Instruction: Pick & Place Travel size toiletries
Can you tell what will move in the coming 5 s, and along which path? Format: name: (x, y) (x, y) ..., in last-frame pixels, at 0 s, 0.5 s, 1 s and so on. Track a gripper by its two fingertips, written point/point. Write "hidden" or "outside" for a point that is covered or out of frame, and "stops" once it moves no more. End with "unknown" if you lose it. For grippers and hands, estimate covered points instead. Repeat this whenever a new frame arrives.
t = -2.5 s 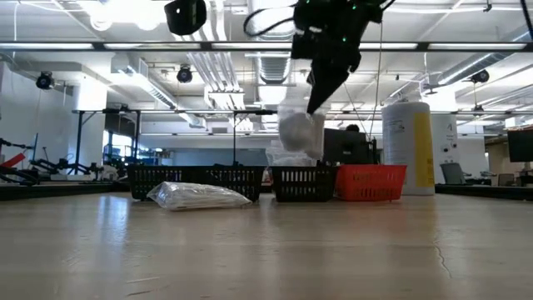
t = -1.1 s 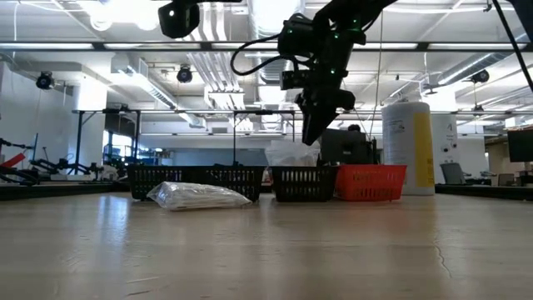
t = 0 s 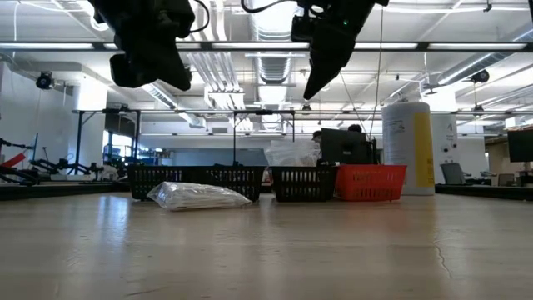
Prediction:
robot's right gripper: (306, 98)/(306, 99) (301, 94)/(301, 95) (300, 87)/(301, 89) (299, 86)/(300, 88) (298, 85)/(299, 87) (291, 81)/(293, 84) (291, 78)/(294, 83) (289, 79)/(292, 83) (291, 87)/(294, 91) (288, 98)/(293, 106) (288, 100)/(294, 109)

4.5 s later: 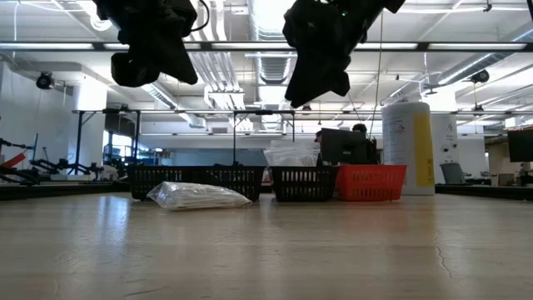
robot's left gripper: (194, 79)/(194, 78) (194, 80)/(194, 78) (194, 80)/(194, 79) (194, 79)/(194, 78) (189, 88)/(190, 87) (187, 93)/(187, 92) stops
robot's right gripper: (288, 98)/(293, 106) (288, 100)/(294, 109) (288, 101)/(294, 109) (287, 101)/(291, 107) (290, 104)/(293, 108) (299, 120)/(300, 121) (314, 142)/(315, 144) (325, 157)/(325, 158) (326, 159)/(327, 160) (325, 159)/(325, 159) (321, 156)/(322, 157)

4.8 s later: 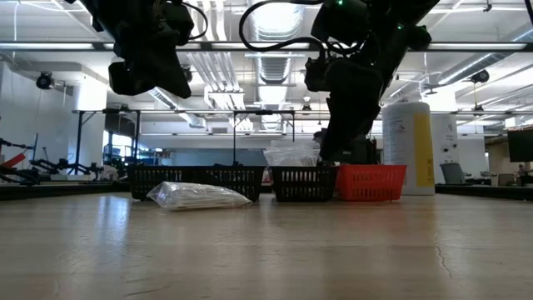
robot's left gripper: (187, 93)/(188, 92) (187, 93)/(188, 92) (187, 93)/(188, 92) (187, 93)/(188, 92) (187, 93)/(188, 92) (187, 93)/(188, 92) (189, 94)/(189, 93) (194, 86)/(194, 85) (175, 91)/(176, 91) (168, 164)/(168, 164) (164, 211)/(164, 211)
robot's right gripper: (323, 158)/(323, 158) (312, 151)/(313, 152) (310, 150)/(310, 150) (310, 150)/(310, 150) (310, 150)/(310, 150) (312, 152)/(312, 152) (318, 158)/(318, 158) (318, 159)/(318, 159) (320, 157)/(320, 158) (321, 156)/(321, 156) (304, 132)/(304, 132)

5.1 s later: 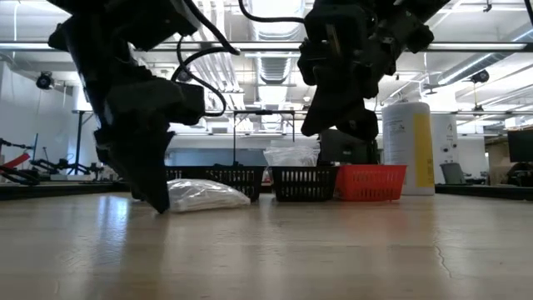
clear bag of cotton swabs: (198, 195) (155, 199) (155, 199) (155, 199) (153, 198) (152, 197) (152, 197) (151, 192) (149, 186) (173, 163) (213, 137)
robot's left gripper: (159, 214)/(159, 214) (110, 191)/(110, 190) (127, 154)/(128, 154) (106, 186)/(106, 185) (106, 205)/(106, 205) (108, 211)/(108, 211) (104, 212)/(104, 212) (104, 212)/(104, 212) (110, 211)/(110, 210) (134, 188)/(135, 187) (161, 86)/(161, 85)
robot's right gripper: (304, 132)/(304, 133) (305, 136)/(306, 136) (306, 139)/(306, 139) (307, 165)/(308, 166) (275, 146)/(281, 159) (216, 147)/(233, 175) (188, 152)/(211, 185) (171, 156)/(197, 194) (167, 150)/(182, 176) (181, 164)/(181, 166) (238, 106)/(238, 107)

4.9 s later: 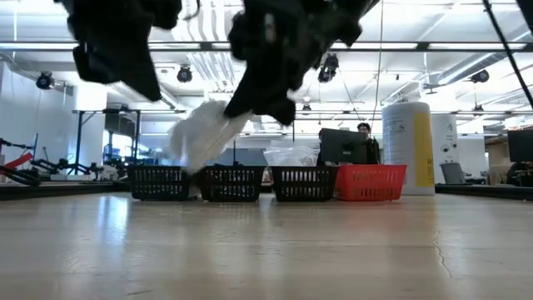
clear bag of cotton swabs: (205, 136) (247, 142) (289, 149) (303, 153) stops
robot's left gripper: (156, 101)/(156, 100) (176, 66)/(176, 65) (178, 71)/(178, 71) (180, 76)/(180, 76) (181, 75)/(182, 74) (192, 65)/(192, 64) (213, 52)/(213, 52) (261, 33)/(261, 32) (252, 32)/(252, 31) (195, 55)/(195, 55) (158, 79)/(158, 79)
robot's right gripper: (226, 120)/(227, 121) (301, 124)/(301, 124) (315, 133)/(314, 133) (316, 150)/(316, 150) (322, 150)/(315, 151) (328, 94)/(323, 99) outside/(368, 19) outside/(391, 1) outside/(384, 25) outside/(394, 31) outside/(399, 33)

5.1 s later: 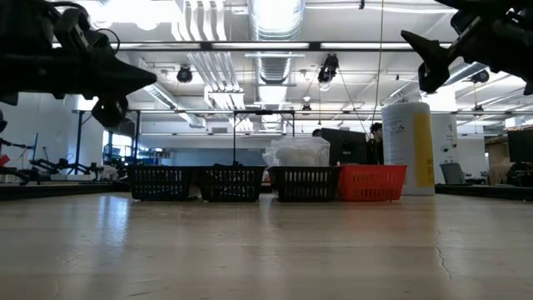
robot's left gripper: (156, 79)/(155, 79) (149, 104)/(149, 104) (147, 93)/(147, 92) (136, 47)/(136, 46) (134, 46)/(134, 45) (134, 47)/(134, 46) (133, 74)/(132, 74) (134, 85)/(134, 84) stops
robot's right gripper: outside/(399, 34) (413, 28)/(395, 58) (416, 30)/(400, 57) (436, 49)/(417, 81) (438, 47)/(415, 84) (438, 48)/(413, 90) (438, 49)/(414, 89) (438, 48)/(414, 90) (438, 49)/(414, 89) (437, 50)/(414, 88) (442, 52)/(413, 74)

